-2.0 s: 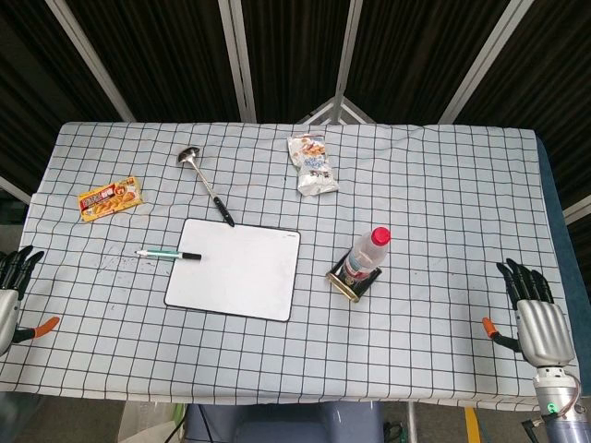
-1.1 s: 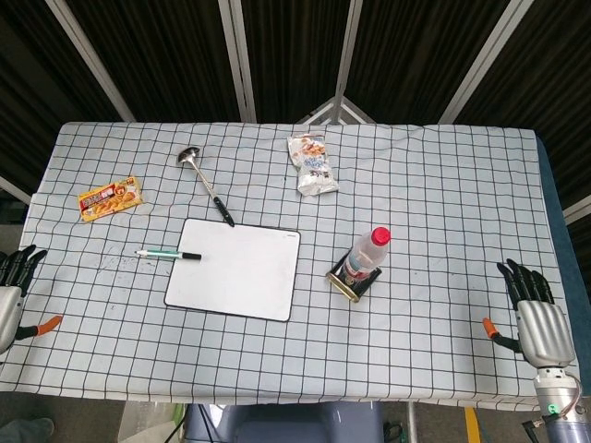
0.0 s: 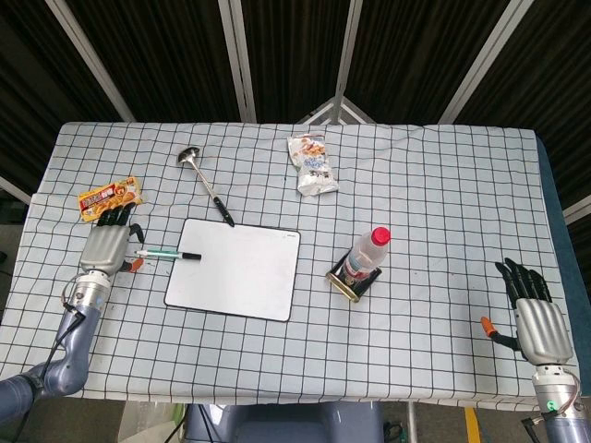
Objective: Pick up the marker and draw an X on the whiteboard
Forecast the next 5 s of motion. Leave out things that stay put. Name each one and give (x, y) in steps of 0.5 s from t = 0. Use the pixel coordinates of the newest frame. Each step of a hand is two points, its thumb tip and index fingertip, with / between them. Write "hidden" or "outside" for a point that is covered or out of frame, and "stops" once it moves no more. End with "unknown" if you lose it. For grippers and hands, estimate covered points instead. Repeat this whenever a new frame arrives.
green and white marker with black cap: (169, 255) (169, 255) (169, 254) (169, 253) (179, 246) (226, 250) (257, 265) (270, 272) (270, 274) (261, 269) (244, 252)
left robot hand: (142, 260)/(142, 243) (163, 263)/(163, 249) (172, 260)/(173, 250) (174, 258)/(175, 249) (183, 251)/(184, 243) (229, 255)/(229, 246) (259, 269)/(261, 261) (272, 275)/(274, 268) (272, 278)/(274, 270) (262, 273)/(264, 265) (245, 256)/(247, 248)

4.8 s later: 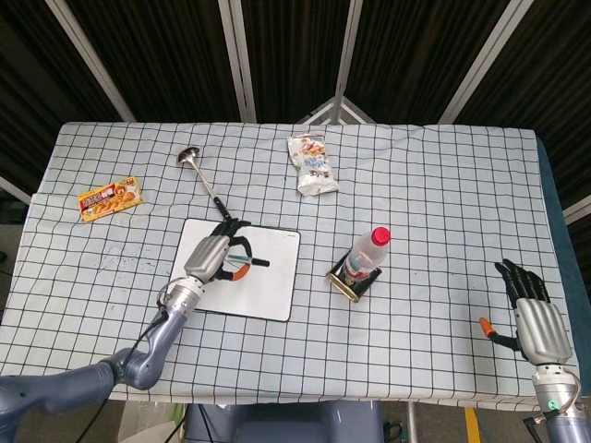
green and white marker with black cap: (248, 260) (238, 239) (254, 250) (259, 257) (246, 265) (235, 262) (248, 258) (260, 259) (263, 261) (268, 255) (262, 243)
left robot hand: (248, 265)/(250, 257) (240, 244)/(242, 235) (256, 254)/(257, 246) (261, 261)/(262, 253) (248, 270)/(249, 261) (237, 266)/(238, 258) (250, 262)/(251, 254) (262, 263)/(262, 255) (266, 265)/(266, 258) (271, 259)/(271, 251) (264, 247)/(264, 238)

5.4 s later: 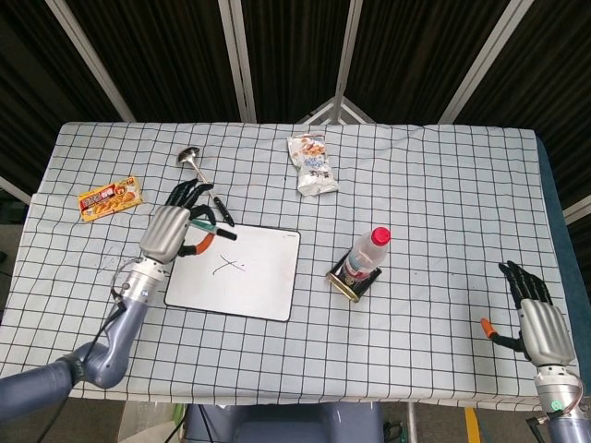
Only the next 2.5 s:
green and white marker with black cap: (211, 229) (158, 253) (140, 266) (138, 273) stops
left robot hand: (212, 234)/(214, 224) (155, 257)/(157, 248) (134, 270)/(139, 249) (115, 288)/(115, 242) (87, 310)/(78, 245) (77, 319)/(67, 254)

